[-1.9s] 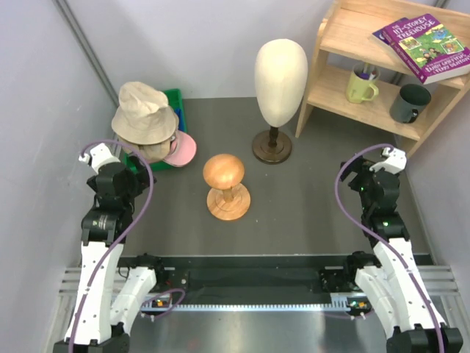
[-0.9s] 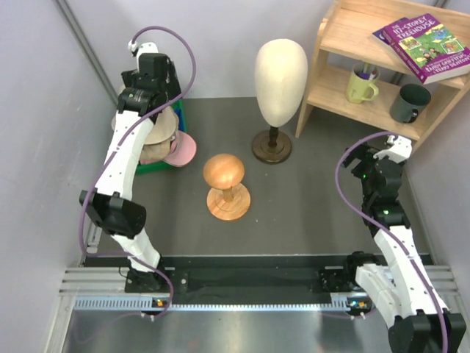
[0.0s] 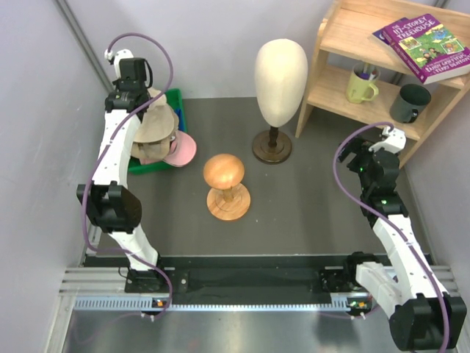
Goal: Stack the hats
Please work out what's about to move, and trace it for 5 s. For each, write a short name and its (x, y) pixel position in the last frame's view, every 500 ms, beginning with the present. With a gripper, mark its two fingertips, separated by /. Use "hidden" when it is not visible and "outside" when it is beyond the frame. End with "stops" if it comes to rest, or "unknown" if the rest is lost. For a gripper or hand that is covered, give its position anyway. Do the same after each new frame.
cream bucket hat: (145, 114) (161, 94) (236, 51) (262, 39) (285, 40) (304, 46) (322, 53) (309, 60) (284, 57) (282, 65) (282, 69)
robot's left gripper: (135, 100)/(135, 100) (159, 67)/(159, 67) (234, 14)/(234, 14) outside outside (313, 14)/(313, 14) (329, 21)/(329, 21) (306, 21)/(306, 21) (278, 16)/(278, 16) (255, 51)/(255, 51) (236, 63)/(259, 62)
robot's right gripper: (341, 144)/(366, 153) (344, 143)/(369, 151) (352, 152)/(377, 161) (353, 161)/(377, 171) (353, 161)/(378, 171) (353, 164)/(378, 174) (353, 164)/(378, 174) (352, 164)/(376, 174) (352, 164)/(376, 174) (352, 164)/(376, 174) (340, 143)/(362, 149)

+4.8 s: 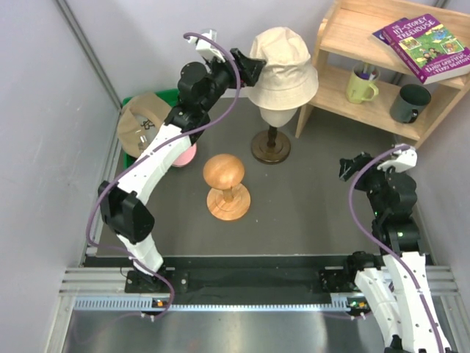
robot's left gripper: (244, 61)/(264, 61) (231, 74)/(253, 75) (243, 94)/(263, 94) (248, 98)/(266, 97) (247, 98)/(266, 97) (247, 99)/(266, 98) (227, 103)/(250, 102) (138, 124)/(165, 114) (117, 141)/(143, 132) (116, 133)/(141, 124) (127, 121)/(127, 121)
robot's right gripper: (342, 158)/(365, 165) (332, 112)/(346, 118) (304, 92)/(313, 99) (302, 90)/(307, 95) (305, 91)/(305, 91) (304, 100)/(304, 100) (300, 109)/(306, 115) (316, 126)/(331, 132) (320, 138)/(337, 144) (315, 137)/(333, 143) (309, 130)/(327, 134)

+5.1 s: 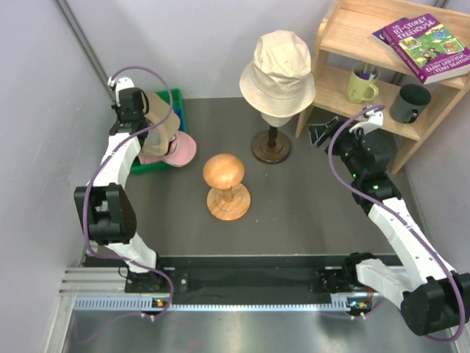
tan baseball cap: (151, 124) (167, 126) (207, 123) (237, 132) (242, 130) (239, 128) (231, 144) (230, 160) (236, 171) (239, 180) (234, 184)
robot's left gripper: (127, 120)/(127, 120) (130, 98)/(130, 98) (190, 94)/(190, 94) (240, 111)/(240, 111) (246, 132)/(246, 132) (208, 134)/(219, 140) (118, 139)/(156, 141) (160, 127)/(197, 134) (184, 132)/(219, 138) (198, 166)/(228, 168) (200, 174)/(228, 174)
robot's right gripper: (309, 126)/(327, 130) (302, 110)/(314, 117) (273, 121)/(273, 136) (267, 133)/(263, 153) (269, 148)/(265, 158) (264, 142)/(264, 142) (255, 153)/(255, 153) (253, 167)/(253, 167) (262, 182)/(262, 182) (262, 183)/(263, 184) (273, 181)/(284, 185)

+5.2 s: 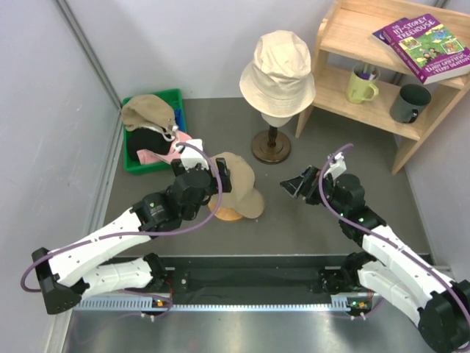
tan baseball cap: (148, 114) (148, 114) (148, 114) (148, 114) (148, 114) (146, 110) (145, 105) (161, 132) stops
white cap: (153, 120) (153, 120) (153, 120) (153, 120) (153, 120) (151, 117) (149, 114) (162, 138) stops
robot's left gripper: (200, 171)/(228, 171) (176, 127)/(207, 123) (139, 120)/(164, 110) (134, 128)/(155, 116) (140, 113)/(146, 108) (139, 97)/(139, 97) (141, 93)/(141, 93) (155, 128)/(169, 126) (141, 114)/(157, 109) (145, 116)/(157, 112) (148, 114)/(151, 113)
robot's right gripper: (281, 182)/(296, 187) (288, 172)/(306, 177) (289, 159)/(308, 164) (283, 148)/(301, 153) (276, 136)/(294, 141) (276, 131)/(294, 135) (281, 134)/(298, 136) (282, 141)/(299, 143) (281, 143)/(297, 145) stops

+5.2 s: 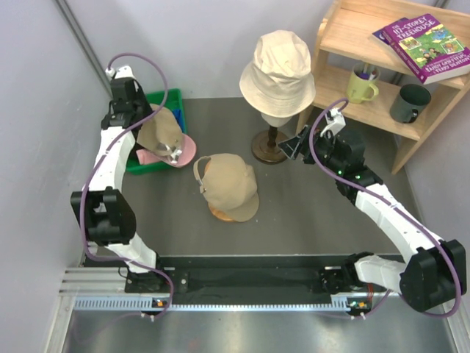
tan baseball cap: (159, 129) (151, 111) (158, 93) (189, 98) (217, 117) (230, 125) (234, 124) (239, 135) (230, 149) (220, 164) (229, 168)
robot's left gripper: (145, 109)/(148, 108) (134, 92)/(137, 91) (135, 54)/(138, 54) (163, 58)/(166, 59) (211, 78)/(213, 80) (219, 83)/(221, 84) (217, 89)/(218, 91) (166, 108)/(195, 113) (99, 112)/(134, 97) (106, 111)/(140, 98) (119, 108)/(153, 100)
robot's right gripper: (279, 144)/(295, 146) (279, 144)/(296, 146) (283, 126)/(299, 128) (288, 116)/(291, 122) (276, 130)/(275, 138) (273, 132)/(266, 138) (266, 132)/(266, 132) (273, 139)/(273, 139) (252, 150)/(252, 150) (249, 161)/(249, 161) (261, 165)/(261, 165)

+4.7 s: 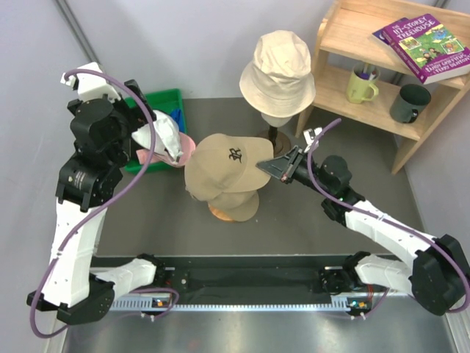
tan baseball cap: (226, 166) (232, 169) (237, 174) (237, 176) (237, 177) (238, 179) stops
robot's left gripper: (108, 110)/(142, 98) (138, 120)/(170, 114) (158, 161)/(184, 155) (174, 184)/(193, 178) (178, 179)/(197, 173) (189, 176)/(197, 173) (192, 185)/(198, 183) (171, 178)/(195, 170) (130, 146)/(157, 136) (150, 136)/(159, 132) (154, 111)/(154, 111)
robot's right gripper: (258, 163)/(258, 163) (265, 170)/(265, 170) (270, 175)/(270, 175) (270, 178)/(270, 178) (270, 179)/(270, 179) (270, 183)/(270, 183) (270, 183)/(270, 183) (282, 181)/(296, 191) (298, 169)/(315, 178) (298, 152)/(316, 161) (299, 131)/(317, 139)

